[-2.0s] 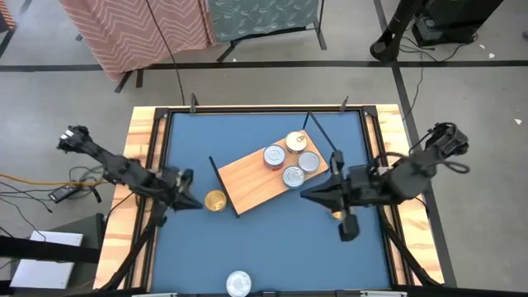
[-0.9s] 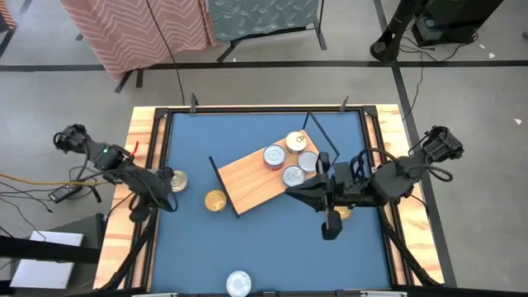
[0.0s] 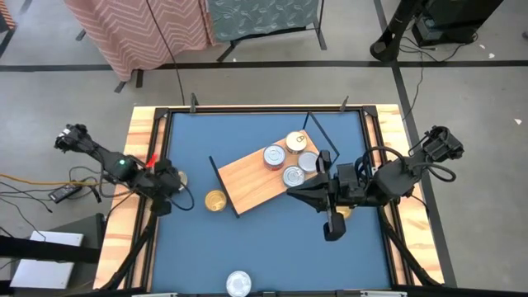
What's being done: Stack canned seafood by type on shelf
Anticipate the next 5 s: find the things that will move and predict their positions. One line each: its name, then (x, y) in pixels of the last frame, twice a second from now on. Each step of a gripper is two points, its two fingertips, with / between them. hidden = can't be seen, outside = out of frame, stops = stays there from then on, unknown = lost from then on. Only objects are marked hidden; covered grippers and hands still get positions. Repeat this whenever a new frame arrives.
blue-labelled can: (176, 181) hidden hidden hidden (206, 187) (207, 187) (207, 186) (207, 186) (201, 188) stops
robot's left gripper: (179, 192)/(179, 192) (185, 185)/(185, 185) (188, 183)/(188, 183) (194, 191)/(194, 191) (198, 198)/(198, 198) (200, 189)/(200, 189) (200, 183)/(200, 183) (201, 189)/(201, 189) (200, 194)/(200, 194) (189, 192)/(189, 192) (187, 198)/(187, 198)
robot's right gripper: (287, 191)/(287, 190) (287, 196)/(287, 195) (289, 203)/(289, 202) (292, 203)/(292, 202) (294, 206)/(294, 205) (294, 204)/(294, 203) (297, 210)/(297, 209) (307, 222)/(307, 221) (316, 225)/(316, 224) stops

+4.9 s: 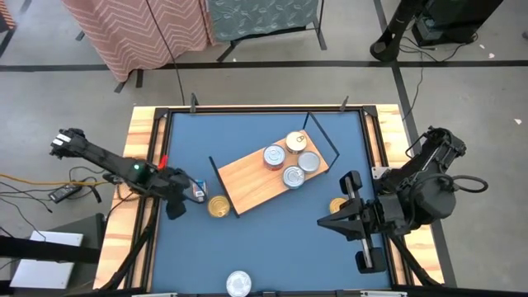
red can with silver lid: (274, 156) (274, 156) (274, 156) (274, 156) (274, 156) (274, 156) (274, 156) (274, 156) (274, 156) (277, 153) (307, 138)
red can with silver lid: (274, 160) (274, 160) (274, 160) (274, 160) (274, 160) (274, 160) (274, 160) (274, 160) (274, 160) (276, 158) (304, 143)
can with pale gold pull-tab lid: (296, 143) (296, 143) (296, 143) (296, 143) (296, 143) (296, 143) (296, 143) (296, 143) (296, 143) (298, 141) (323, 133)
can with plain grey lid: (309, 162) (309, 162) (309, 162) (309, 162) (309, 162) (309, 162) (309, 162) (309, 162) (309, 162) (311, 161) (334, 152)
can with silver pull-tab lid: (294, 177) (294, 177) (294, 177) (294, 177) (294, 177) (294, 177) (294, 177) (294, 177) (294, 177) (297, 176) (321, 158)
robot's left gripper: (185, 199)/(186, 200) (184, 203)/(184, 205) (194, 178)/(185, 188) (198, 181)/(181, 192) (203, 187)/(185, 196) (209, 194)/(191, 201) (208, 196)/(190, 202) (208, 196)/(192, 200) (205, 195)/(199, 197) (218, 197)/(213, 201) (214, 196)/(209, 203)

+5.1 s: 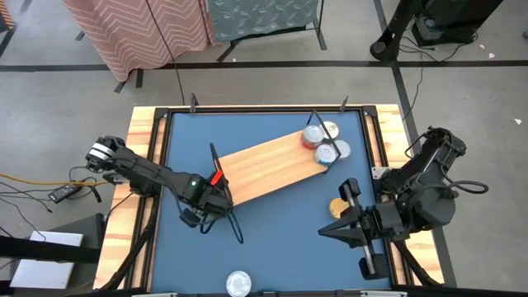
gold can with pale label: hidden hidden (219, 206) (218, 206) (218, 206) (218, 206) (218, 206) (217, 206) (217, 206) (217, 206) (204, 210)
red can with silver lid: (313, 135) (339, 129) stops
red can with silver lid: (310, 139) (318, 137) stops
can with pale gold pull-tab lid: (328, 131) (353, 116) stops
can with plain grey lid: (339, 150) (351, 145) stops
robot's left gripper: (213, 197)/(208, 204) (207, 198)/(203, 206) (191, 200)/(187, 208) (184, 199)/(181, 208) (205, 206)/(204, 212) (212, 212)/(212, 212) (209, 209)/(209, 209) (205, 212)/(205, 212) (213, 212)/(213, 212) (211, 210)/(211, 210) (201, 213)/(201, 213)
robot's right gripper: (319, 232)/(318, 231) (323, 235)/(322, 234) (323, 236)/(322, 234) (322, 236)/(322, 235) (322, 236)/(322, 234) (323, 235)/(322, 233) (325, 233)/(325, 231) (328, 236)/(327, 234) (329, 236)/(329, 235) stops

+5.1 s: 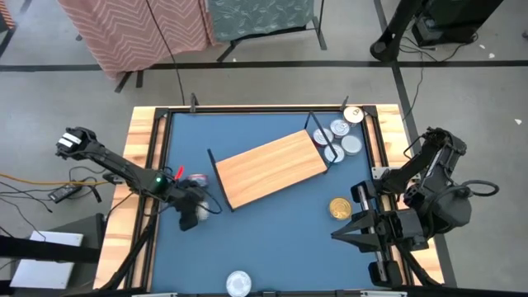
gold can with pale label: (201, 210) (198, 212) (198, 212) (198, 212) (198, 212) (198, 212) hidden hidden hidden (238, 197) (279, 171)
robot's left gripper: (197, 213)/(197, 213) (180, 211)/(180, 211) (187, 213)/(183, 220) (206, 223)/(198, 231) (196, 210)/(184, 216) (202, 207)/(185, 213) (199, 212)/(188, 216) (196, 212)/(189, 215) (203, 207)/(197, 212) (236, 201)/(233, 210) (282, 164)/(284, 170)
robot's right gripper: (333, 237)/(332, 235) (333, 238)/(333, 236) (333, 238)/(333, 236) (331, 226)/(331, 225) (324, 216)/(324, 215) (324, 217)/(324, 216) (325, 221)/(325, 219) (325, 222)/(325, 221) (326, 223)/(325, 221) (330, 201)/(330, 200) (349, 187)/(350, 187)

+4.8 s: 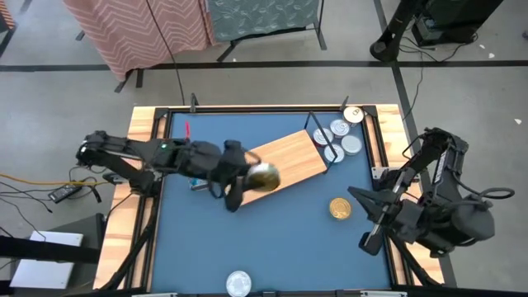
gold can with pale label: (263, 177) (303, 163) (305, 158) (302, 159) (307, 164) (309, 163) (308, 162) stops
robot's left gripper: (264, 176)/(265, 184) (303, 162)/(306, 166) (307, 159)/(312, 159) (300, 162)/(305, 161) (307, 174)/(312, 173) (303, 164)/(308, 162) (307, 162)/(312, 161) (304, 162)/(312, 162) (302, 164)/(313, 164) (294, 162)/(305, 163) (294, 154)/(305, 158)

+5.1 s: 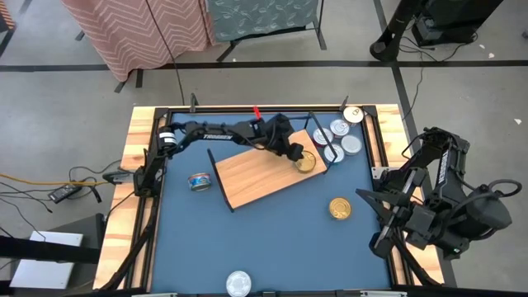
robot's left gripper: (293, 153)/(304, 157) (315, 133)/(321, 141) (256, 108)/(257, 123) (208, 140)/(206, 158) (206, 165)/(200, 177) (207, 155)/(202, 166) (199, 136)/(198, 147) (201, 138)/(204, 151) (184, 125)/(187, 138) (184, 124)/(186, 137) (160, 103)/(163, 117)
robot's right gripper: (356, 190)/(356, 190) (359, 189)/(359, 188) (371, 174)/(371, 173) (376, 222)/(375, 222) (351, 256)/(351, 255) (349, 178)/(348, 178) (366, 158)/(366, 157) (367, 194)/(367, 194) (365, 199)/(365, 199) (350, 145)/(350, 145) (361, 125)/(361, 125)

